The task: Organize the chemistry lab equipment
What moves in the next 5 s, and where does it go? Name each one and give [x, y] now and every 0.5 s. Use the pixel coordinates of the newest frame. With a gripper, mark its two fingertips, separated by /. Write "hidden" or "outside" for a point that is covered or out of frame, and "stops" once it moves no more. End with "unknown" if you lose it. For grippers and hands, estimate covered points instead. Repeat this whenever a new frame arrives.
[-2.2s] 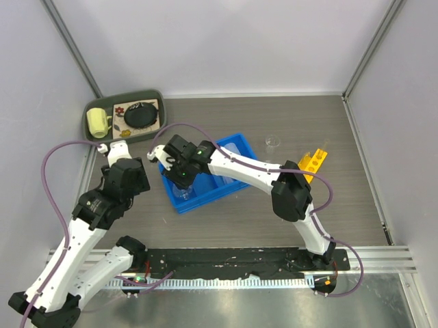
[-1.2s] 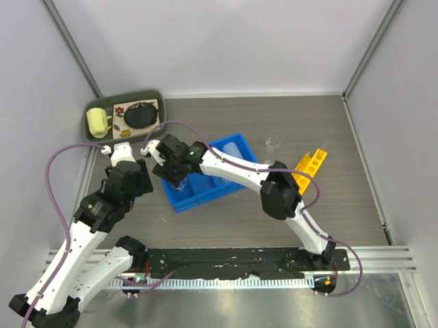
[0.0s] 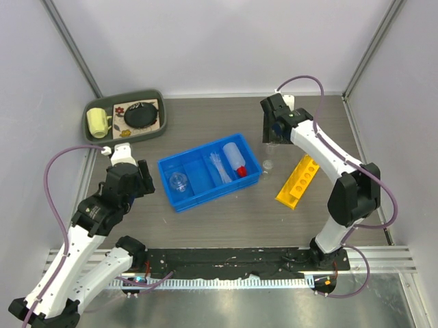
clear glass beaker: [272, 144] [272, 144] [272, 144] [272, 143] [268, 138] [240, 135] [201, 146] [192, 160] [192, 164] stops
robot's right gripper: [271, 141]/[289, 141] [270, 138]/[286, 139] [275, 137]/[289, 140] [279, 143]/[282, 144] [279, 141]/[280, 141] [245, 125]/[246, 125] [204, 142]/[205, 142] [197, 153]/[198, 153] [198, 160]/[198, 160] [198, 163]/[200, 163] [196, 163]/[201, 162]

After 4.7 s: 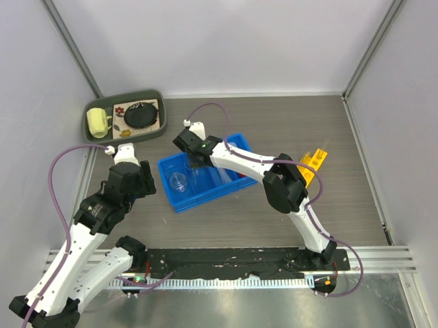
wash bottle with red cap: [235, 159] [235, 159] hidden hidden [235, 159] [234, 158] [232, 153] [228, 148] [227, 147] [227, 147] hidden
bundle of plastic pipettes: [220, 167] [220, 167] [220, 167] [220, 167] [220, 167] [219, 167] [218, 164] [216, 160] stops
robot's right gripper: [197, 163]/[200, 163] [198, 164]/[204, 162] [211, 151]/[224, 150] [244, 166]/[262, 164] [266, 182]/[285, 183] [267, 185]/[285, 187] [260, 182]/[278, 184] [260, 174]/[277, 176] [261, 174]/[273, 176] [262, 174]/[275, 176] [232, 157]/[245, 157]

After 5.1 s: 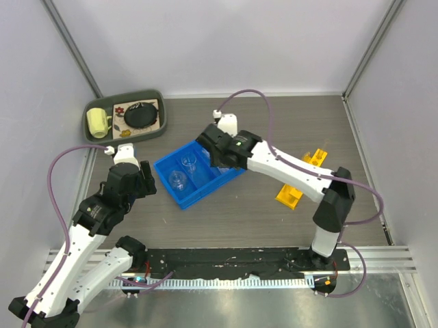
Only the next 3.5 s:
robot's right gripper: [219, 160]/[233, 159] [198, 173]/[211, 171] [195, 178]/[207, 177] [194, 179]/[206, 178] [191, 178]/[206, 176] [190, 177]/[206, 175] [198, 156]/[218, 154] [232, 146]/[259, 144]

